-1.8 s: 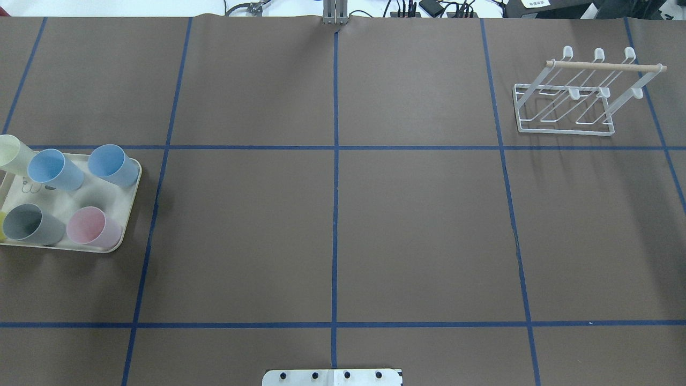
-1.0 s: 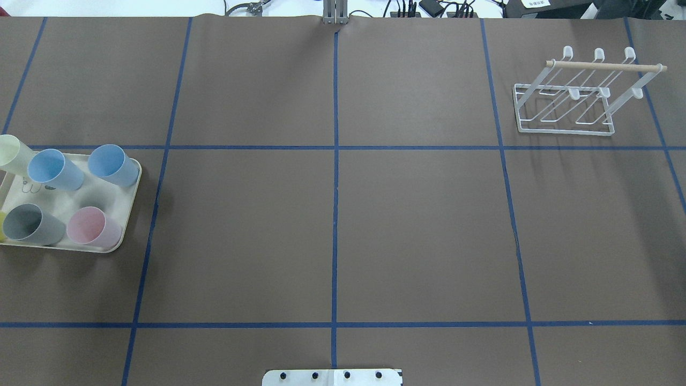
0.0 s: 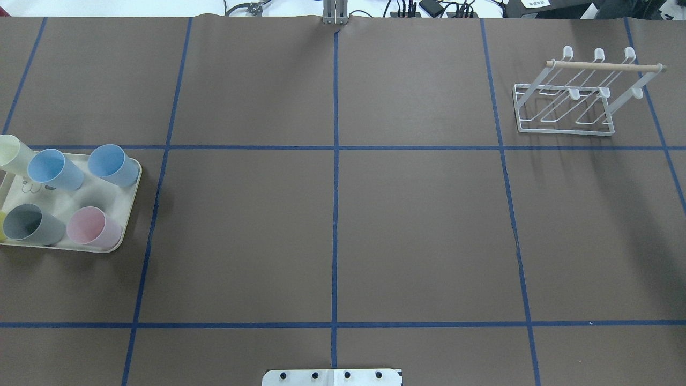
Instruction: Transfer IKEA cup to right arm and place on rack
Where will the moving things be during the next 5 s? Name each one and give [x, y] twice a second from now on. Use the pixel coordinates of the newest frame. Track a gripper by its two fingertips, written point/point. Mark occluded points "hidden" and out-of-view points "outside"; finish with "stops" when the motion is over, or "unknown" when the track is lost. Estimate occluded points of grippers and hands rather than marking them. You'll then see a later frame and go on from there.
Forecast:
white cup: [15, 157] [15, 157] [15, 157] [15, 157] [15, 157] [15, 157] [14, 153] [10, 120] [5, 88] [11, 57] [61, 36]
robot's left gripper: outside outside outside outside outside/[10, 146] outside/[13, 151] outside/[6, 152] outside outside outside outside
robot's right gripper: outside outside outside [662, 42]/outside [658, 22]/outside [658, 20]/outside [658, 19]/outside [658, 19]/outside [654, 16]/outside [629, 2]/[670, 13] outside/[611, 6]

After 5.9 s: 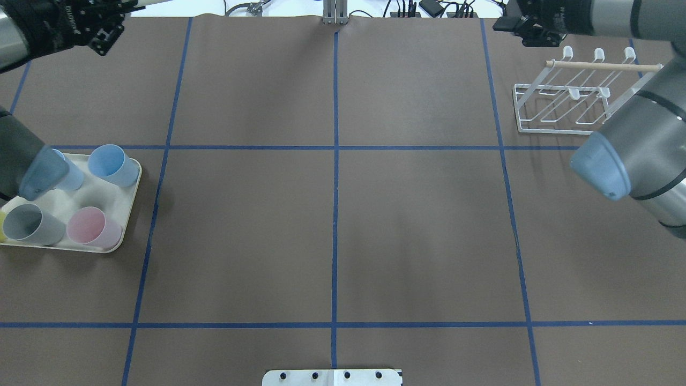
white cup: [150, 0] hidden hidden [304, 4] [317, 12] [330, 19] [345, 27] [351, 33] [355, 37] stops
robot's left gripper: [147, 2]/[146, 1] [224, 6]/[224, 5] [266, 3]/[266, 2] [303, 16]/[302, 15] [318, 38]/[318, 37] [328, 43]/[327, 42] [343, 56]/[343, 54] [351, 62]/[350, 60] [355, 65]/[354, 64] stops
robot's right gripper: outside/[493, 23] outside/[420, 43] [366, 9]/[382, 58] [361, 12]/[374, 61] [360, 11]/[374, 60] [360, 13]/[374, 61] [359, 13]/[373, 61] [351, 9]/[366, 58] stops

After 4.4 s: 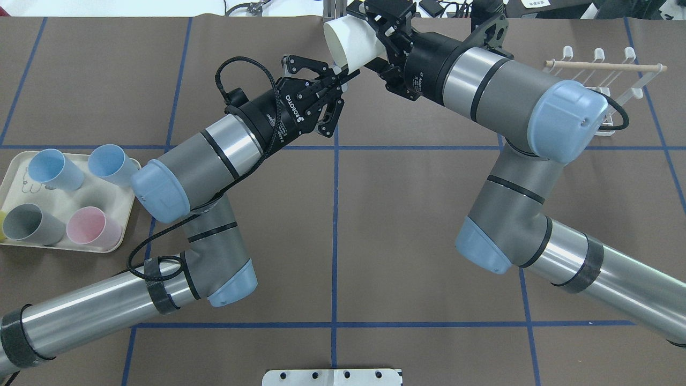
white cup: [357, 41] [355, 40] [358, 39] hidden hidden hidden [643, 20] hidden [673, 50] [664, 61] [652, 64]
robot's left gripper: [356, 68]/[356, 66] [355, 68]/[354, 66] [358, 78]/[350, 57] [357, 97]/[337, 44] [356, 92]/[340, 38] [352, 90]/[355, 42] [334, 88]/[352, 46] [305, 95]/[330, 59] [299, 99]/[325, 64] stops
robot's right gripper: [351, 9]/[366, 58] [352, 9]/[365, 57] [352, 13]/[362, 50] outside/[376, 35] outside outside outside [680, 18]/outside [653, 50]/outside [640, 62]/[682, 62] [628, 64]/[669, 63]

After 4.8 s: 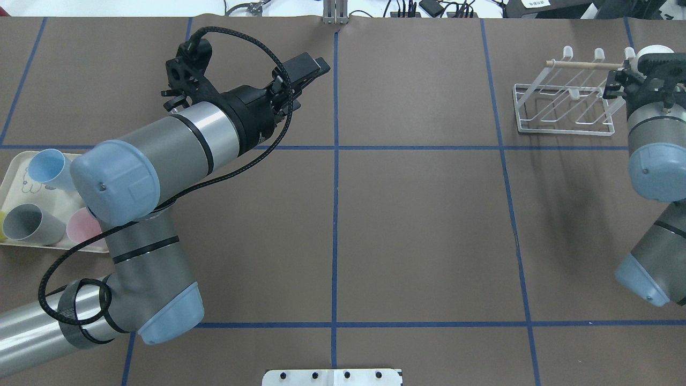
white cup: [652, 63] [654, 65] [656, 67] [656, 70] [656, 73] hidden hidden hidden [623, 106] stops
robot's left gripper: [298, 99]/[324, 65] [298, 100]/[325, 66] [299, 100]/[326, 67] [299, 100]/[326, 66] [299, 100]/[325, 66] [299, 100]/[325, 66] [298, 101]/[325, 67] [298, 101]/[324, 67] [296, 99]/[322, 64] [246, 96]/[276, 65] [140, 100]/[178, 89]
robot's right gripper: [628, 64]/[669, 64] [632, 63]/[673, 63] [635, 67]/[675, 67] [636, 70]/[675, 71] [636, 72]/[676, 72] [636, 73]/[675, 74] [634, 76]/[673, 77] [627, 77]/[679, 78] [624, 69]/[676, 73] [616, 44]/[668, 52] [598, 46]/[643, 59]

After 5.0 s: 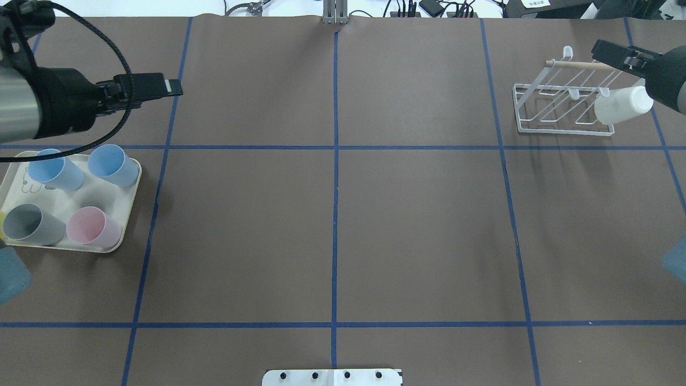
light blue cup: [56, 170] [56, 170] [56, 170] [56, 170] [56, 170] [56, 170] [56, 170] [56, 170] [59, 168] [37, 145] [14, 82]
robot's left gripper: [141, 100]/[179, 88] [47, 107]/[88, 118] outside/[27, 130] outside/[33, 127] [4, 121]/[37, 140] [15, 141]/[47, 160] [26, 148]/[48, 161] [33, 152]/[48, 161] [43, 157]/[46, 159] [29, 147]/[30, 147] outside
robot's right gripper: [598, 46]/[643, 59] [594, 39]/[633, 57] [574, 28]/[607, 55] [567, 24]/[599, 52] [561, 21]/[593, 49] stops

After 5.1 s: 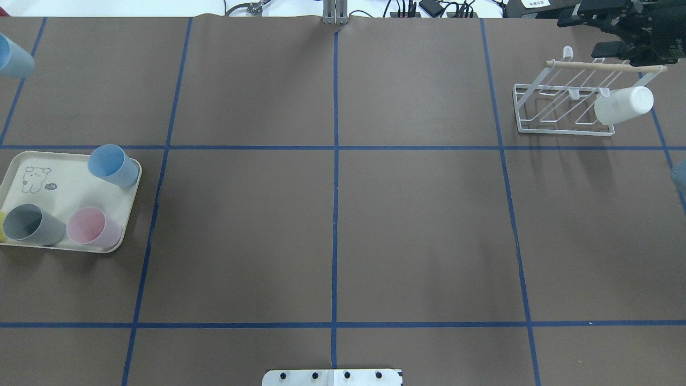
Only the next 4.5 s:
light blue cup: [10, 57] [58, 5] [140, 4] [216, 13] [243, 9] [267, 9] [284, 21] [302, 34] [324, 41] [338, 45]
robot's left gripper: outside outside [118, 2]/[118, 2] [207, 33]/[208, 31] [238, 30]/[238, 28] [253, 30]/[252, 29] [271, 52]/[270, 51] [292, 69]/[292, 68] [313, 73]/[312, 71] [329, 80]/[329, 78]
robot's right gripper: [560, 21]/[592, 49] [548, 1]/[578, 35] outside/[552, 16] outside/[508, 21] outside/[460, 37] [414, 2]/[407, 58] [385, 15]/[381, 69] [377, 15]/[376, 67] [372, 9]/[372, 61] [368, 8]/[369, 60]

